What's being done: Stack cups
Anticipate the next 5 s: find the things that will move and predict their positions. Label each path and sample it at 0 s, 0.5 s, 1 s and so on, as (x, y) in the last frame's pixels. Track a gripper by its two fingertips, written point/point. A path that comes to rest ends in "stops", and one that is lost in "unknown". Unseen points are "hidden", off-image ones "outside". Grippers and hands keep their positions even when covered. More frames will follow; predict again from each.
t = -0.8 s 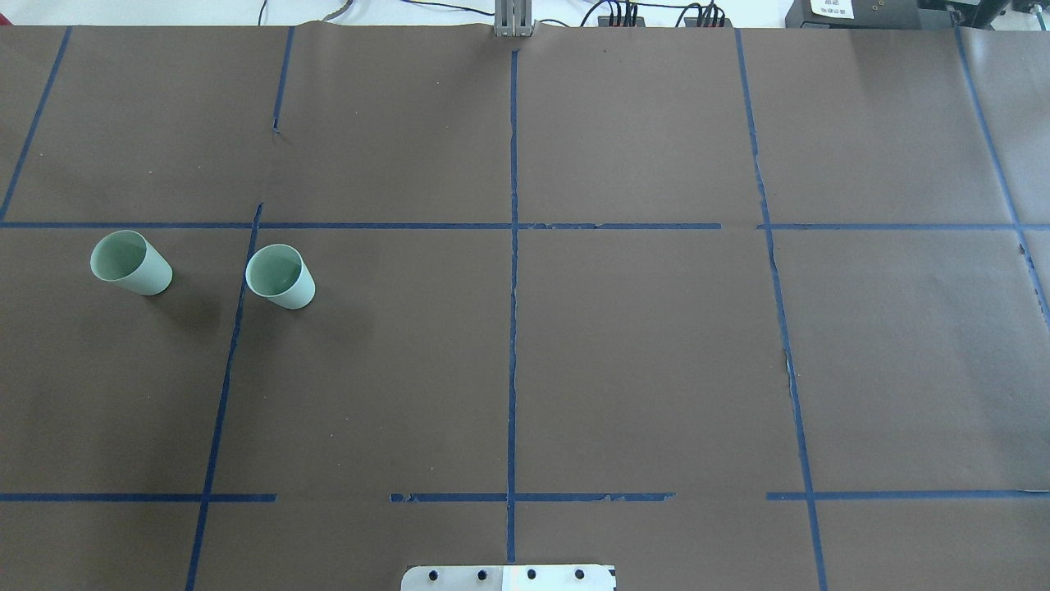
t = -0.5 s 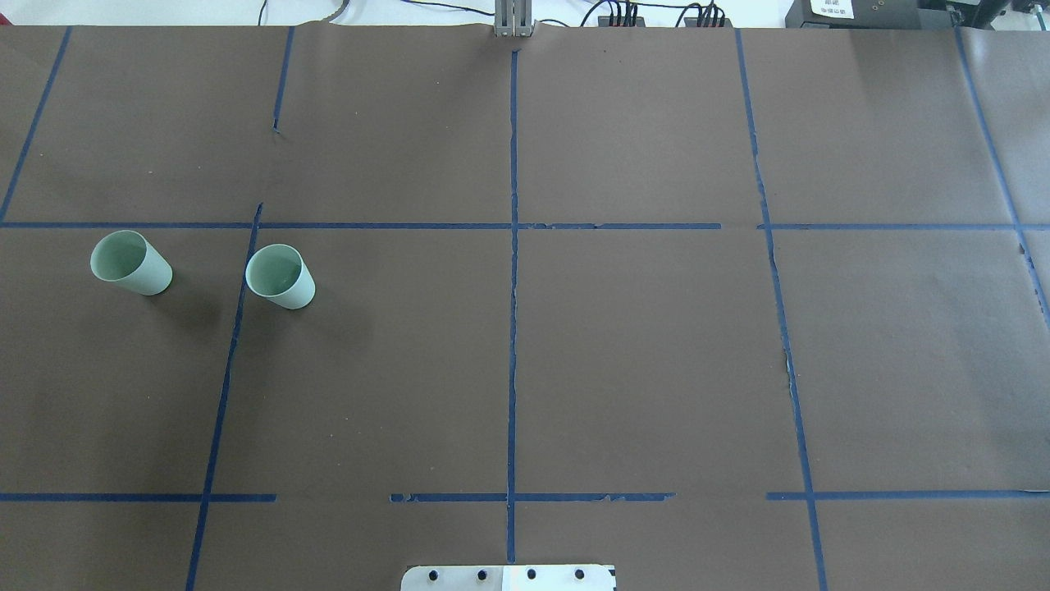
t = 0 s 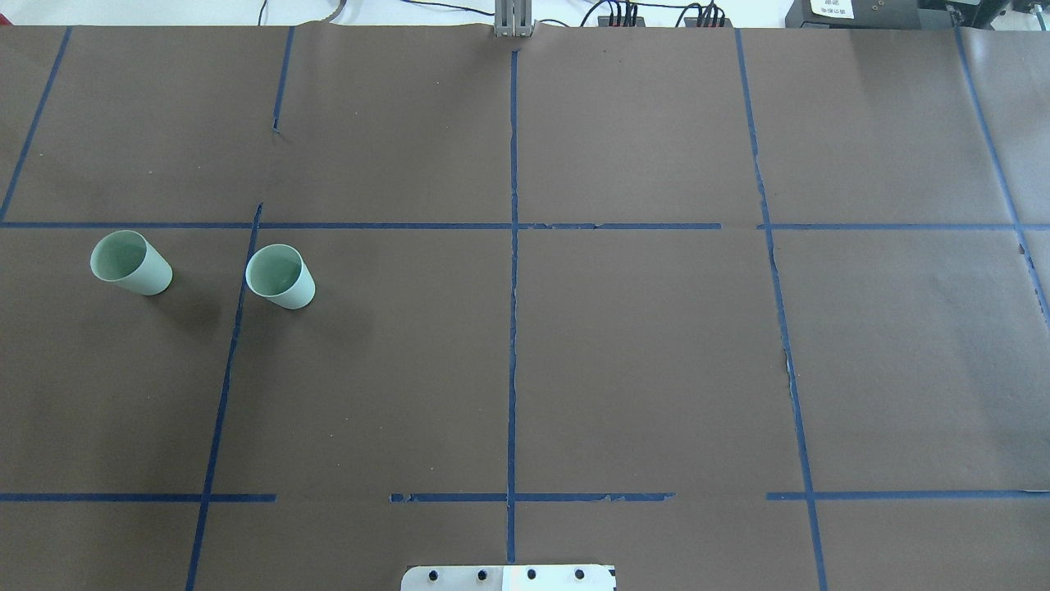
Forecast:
pale green cup: (131, 263) (131, 263) (131, 263) (131, 263) (131, 263) (130, 263) (141, 250) (183, 212) (220, 209) (251, 232) (258, 242)
robot's left gripper: outside outside outside/(17, 230) (15, 246)/(77, 244) (54, 260)/(112, 259) (75, 268)/(117, 267) (111, 257)/(113, 257) (150, 213)/(152, 213) (210, 223)/(212, 222) (230, 244)/(232, 243) (230, 249)/(232, 249)

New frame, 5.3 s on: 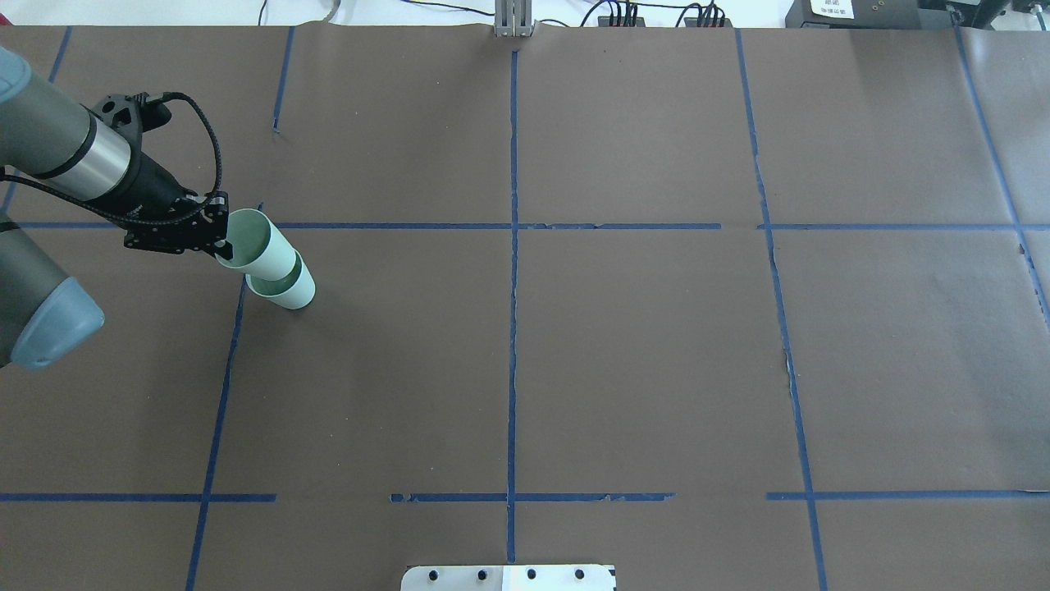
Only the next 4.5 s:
pale green cup: (256, 245) (274, 269) stops
robot's left gripper: (226, 252)/(228, 251) (211, 257)/(239, 248) (160, 259)/(223, 243) (0, 237)/(64, 240) outside outside stops

